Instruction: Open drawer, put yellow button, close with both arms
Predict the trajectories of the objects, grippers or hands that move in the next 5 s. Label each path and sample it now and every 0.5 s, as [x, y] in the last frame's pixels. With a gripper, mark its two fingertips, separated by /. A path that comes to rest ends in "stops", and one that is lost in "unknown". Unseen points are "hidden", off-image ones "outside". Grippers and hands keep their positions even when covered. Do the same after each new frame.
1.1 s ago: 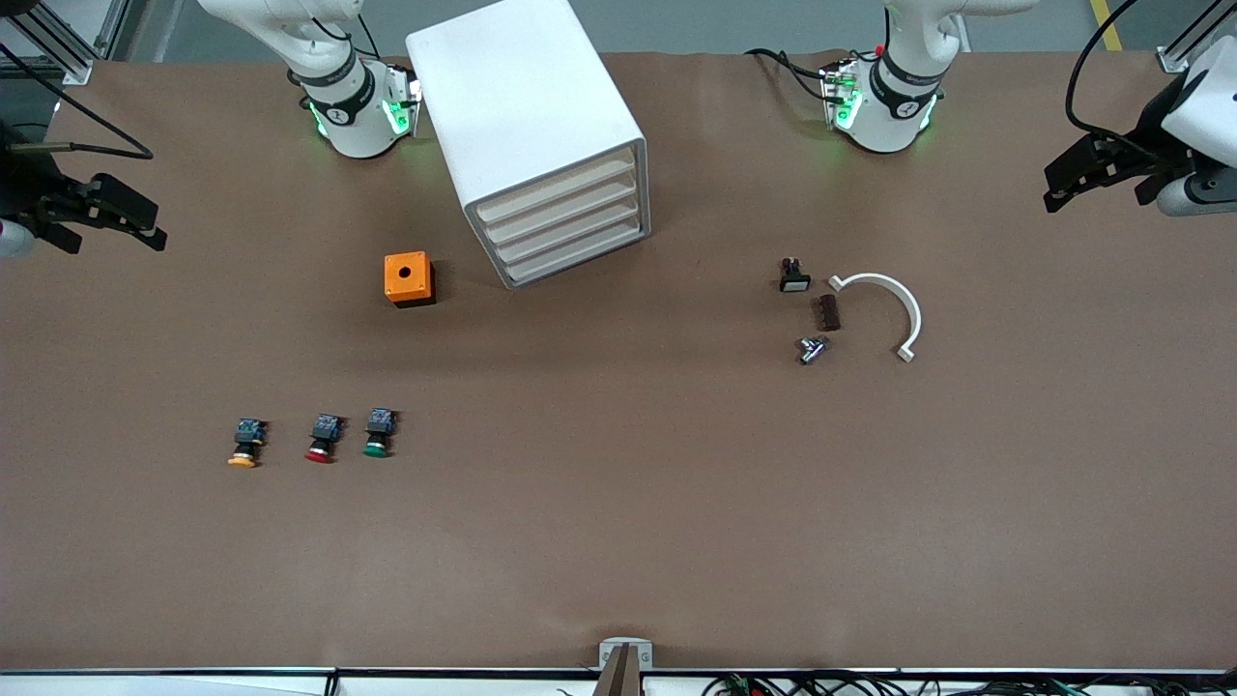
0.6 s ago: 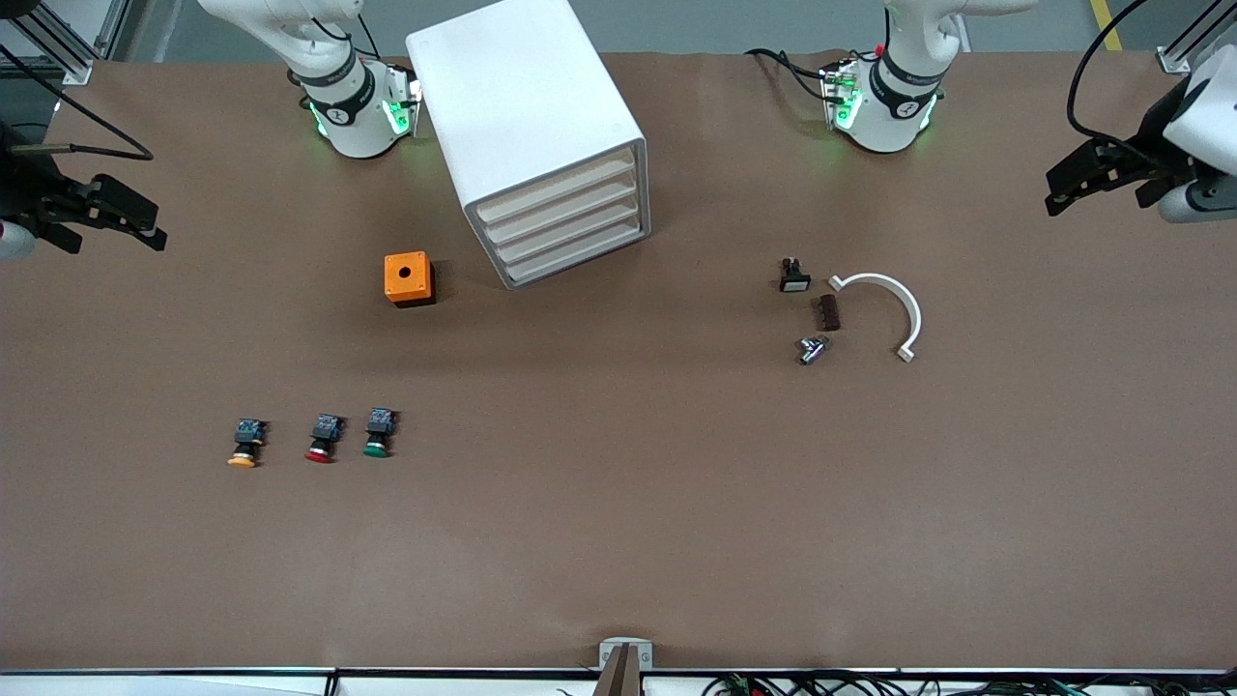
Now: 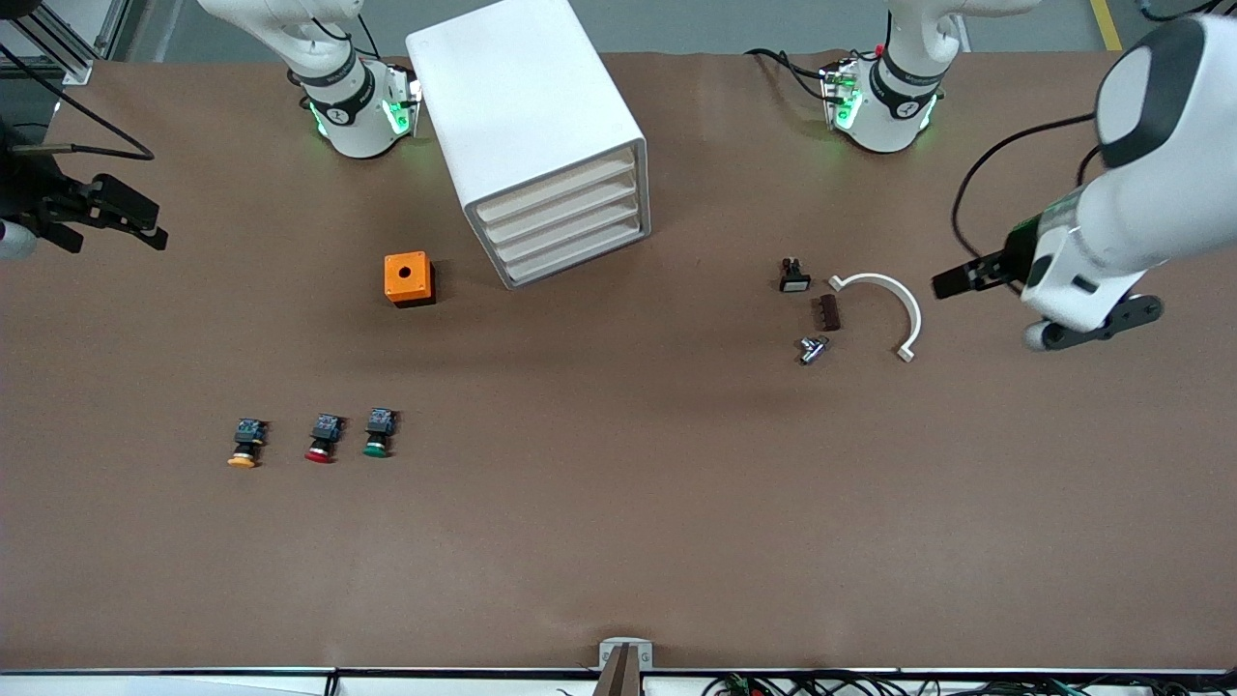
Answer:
yellow button: [247, 443] [247, 443] [247, 443] [247, 443] [247, 443] [247, 443] [247, 443] [247, 443] [247, 437] [253, 421] [303, 368]
white drawer: [530, 122] [530, 122] [530, 122] [530, 122] [530, 122] [534, 131] [552, 170] [571, 208] [575, 222] stops
robot's left gripper: [942, 288]/[1007, 269] [824, 336]/[865, 289] [732, 329]/[748, 271] [661, 288]/[655, 238] [610, 225]/[602, 194] [586, 196]/[579, 170] [580, 181]/[578, 174] [623, 254]/[621, 248] [634, 300]/[626, 274] [697, 357]/[680, 309] [783, 399]/[768, 338]
robot's right gripper: [84, 246]/[162, 243] [86, 244]/[163, 241] [86, 244]/[163, 241] [95, 277]/[169, 273] [97, 339]/[162, 339] [182, 386]/[236, 388] [218, 415]/[267, 418] [220, 427]/[268, 431] [238, 430]/[260, 432] [239, 407]/[260, 411] [300, 340]/[322, 352]

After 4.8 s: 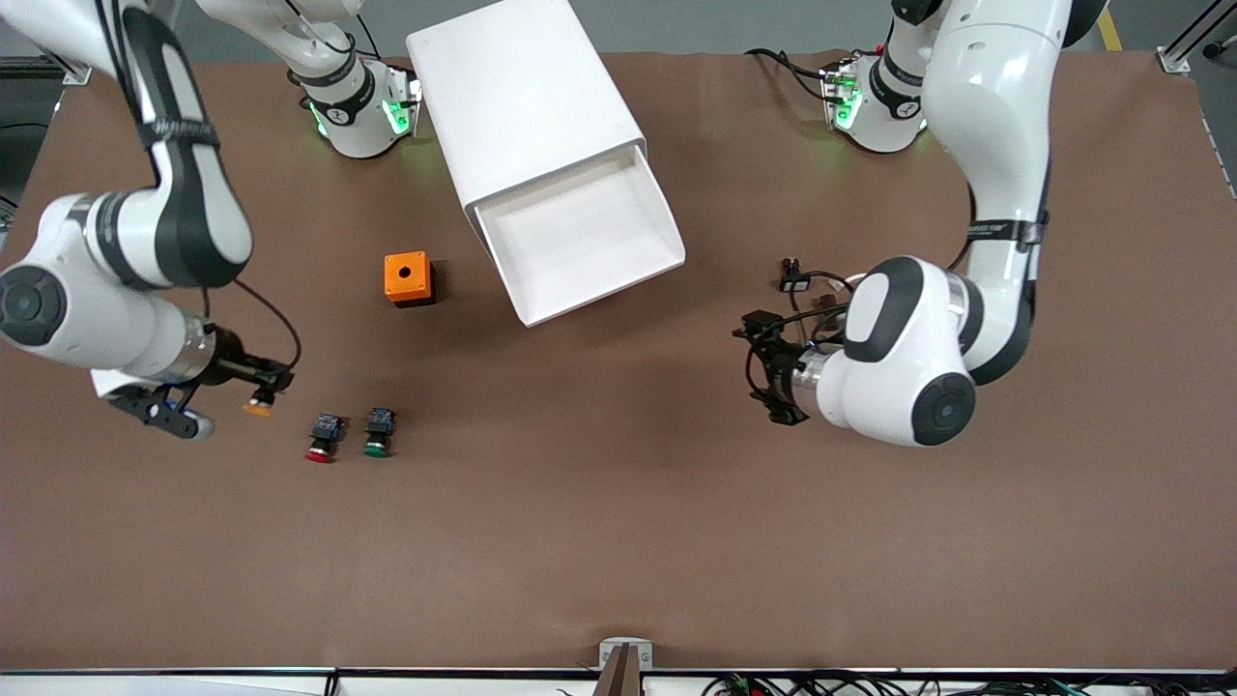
yellow button: [265, 394] [385, 310] [495, 249] [562, 235] [582, 245] [578, 241] [570, 232] [549, 187] hidden hidden hidden
white drawer: [576, 228] [576, 228] [576, 228] [576, 228] [576, 228] [571, 218] [564, 205] [540, 150] [532, 128] stops
robot's left gripper: [754, 389]/[738, 333] [833, 403]/[822, 336] [850, 395]/[872, 331] [801, 369]/[849, 322] [728, 348]/[782, 316] [666, 333]/[719, 306] [608, 298]/[657, 269] [566, 241]/[611, 209] [565, 222]/[606, 188] [624, 291]/[664, 249] [799, 361]/[844, 313]
robot's right gripper: [267, 367]/[289, 376] [393, 282]/[413, 299] [512, 221]/[528, 241] [573, 216]/[586, 236] [587, 225]/[599, 246] [559, 215]/[593, 259] [388, 277]/[446, 307] [202, 335]/[270, 343] [122, 300]/[193, 303] [130, 309]/[203, 309] [106, 308]/[182, 310]

